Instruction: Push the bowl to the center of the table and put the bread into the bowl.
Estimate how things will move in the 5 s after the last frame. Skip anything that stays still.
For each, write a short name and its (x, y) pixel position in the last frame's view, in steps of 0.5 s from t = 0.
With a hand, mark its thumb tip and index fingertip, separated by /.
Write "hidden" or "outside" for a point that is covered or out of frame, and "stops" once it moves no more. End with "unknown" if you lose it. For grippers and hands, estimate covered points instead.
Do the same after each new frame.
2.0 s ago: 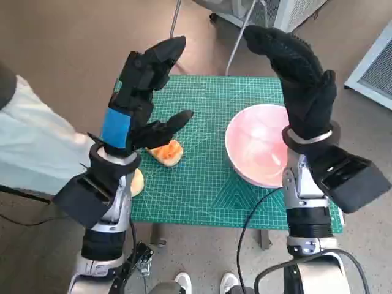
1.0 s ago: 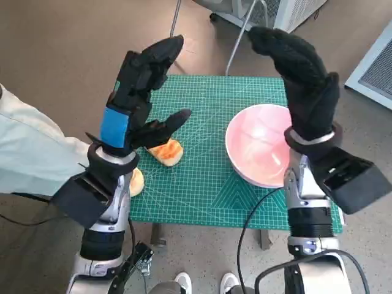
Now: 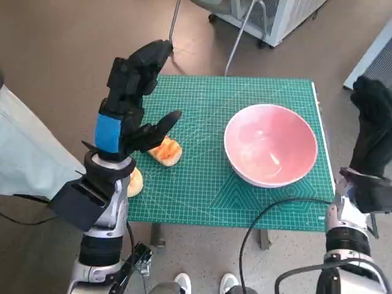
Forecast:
pink bowl: (271, 146) (270, 146) (264, 146) (251, 143) (238, 138) (234, 135) stops
left: (181, 113)/(171, 43) (179, 114)/(169, 44) (176, 114)/(164, 46) (172, 117)/(159, 49) (167, 121)/(154, 55) (165, 124)/(152, 58) (155, 129)/(143, 67) (142, 139)/(146, 83) (142, 152)/(160, 105) (144, 154)/(169, 117) (147, 155)/(177, 123)
right: (391, 113)/(358, 81) (374, 128)/(337, 108) (347, 128)/(317, 115) (335, 114)/(307, 104) (327, 100)/(300, 91) (320, 92)/(293, 83) (334, 87)/(304, 77) (349, 63)/(297, 40) (359, 64)/(282, 27) (350, 77)/(263, 34) (342, 82)/(255, 39)

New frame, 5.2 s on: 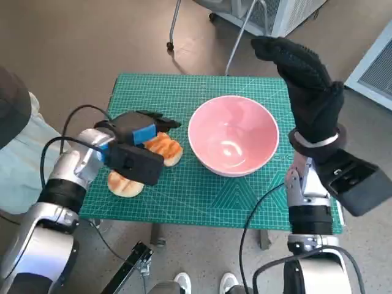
oblong striped bread: (162, 146) (162, 146) (156, 144) (152, 108) (167, 92) (192, 104) (218, 116) (225, 127) (228, 138) (231, 149) (231, 149)
left: (149, 156)/(180, 125) (150, 158)/(178, 136) (146, 154)/(171, 135) (140, 121)/(167, 95) (154, 107)/(183, 76) (180, 117)/(210, 89) (206, 127)/(238, 102) (182, 139)/(216, 110) (146, 151)/(181, 117) (110, 164)/(146, 124) (111, 183)/(145, 144)
right: (339, 83)/(254, 40) (338, 88)/(255, 45) (339, 90)/(256, 46) (340, 90)/(256, 46) (341, 91)/(257, 46) (343, 92)/(257, 47) (345, 93)/(258, 47) (344, 95)/(257, 49) (342, 97)/(255, 51) (341, 99)/(254, 54) (339, 98)/(252, 54)

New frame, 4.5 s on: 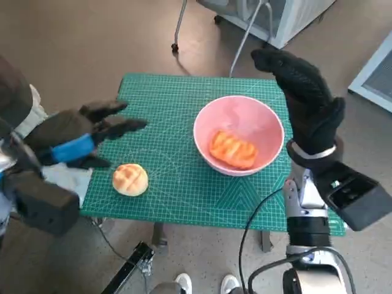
round bread bun: (127, 180) (127, 180) (127, 180) (127, 179) (120, 160) (123, 112) (161, 102) (217, 126) (213, 145) stops
left: (110, 164)/(146, 124) (111, 183)/(145, 144) (113, 199)/(146, 161) (121, 196)/(153, 168) (115, 174)/(143, 151) (119, 129)/(146, 99) (156, 118)/(186, 90) (206, 135)/(242, 117) (208, 132)/(252, 101) (214, 118)/(244, 74) (201, 104)/(203, 43)
right: (341, 99)/(254, 54) (339, 98)/(252, 54) (338, 96)/(250, 54) (342, 95)/(253, 52) (345, 93)/(255, 51) (346, 93)/(256, 50) (344, 93)/(253, 51) (340, 92)/(250, 53) (342, 94)/(252, 53) (346, 93)/(256, 51) (349, 89)/(260, 44)

